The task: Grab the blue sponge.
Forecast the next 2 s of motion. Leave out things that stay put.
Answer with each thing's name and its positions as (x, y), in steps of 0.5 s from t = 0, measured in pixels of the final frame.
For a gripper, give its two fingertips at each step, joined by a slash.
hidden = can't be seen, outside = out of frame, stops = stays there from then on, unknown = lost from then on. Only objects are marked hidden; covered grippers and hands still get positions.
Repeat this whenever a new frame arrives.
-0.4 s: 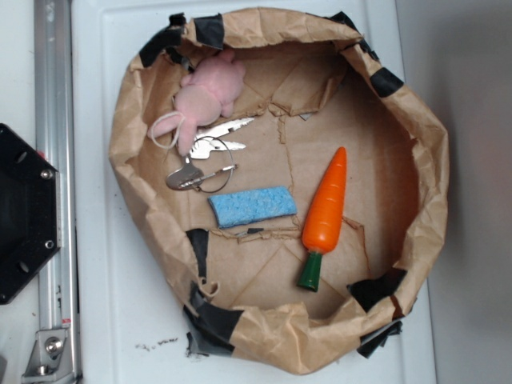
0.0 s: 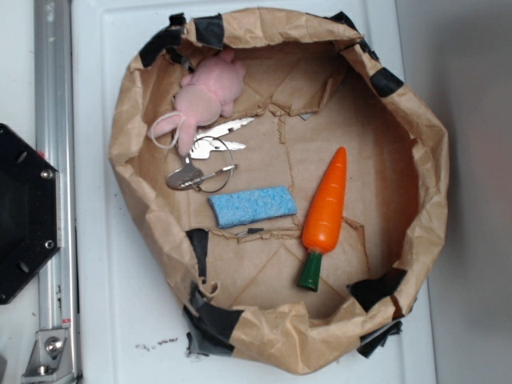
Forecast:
blue sponge: (253, 206) (253, 206) (253, 206) hidden (266, 234)
black robot gripper: outside (180, 132)/(180, 228) (252, 108)/(248, 188) (285, 165)/(278, 231) (276, 200)/(272, 236)

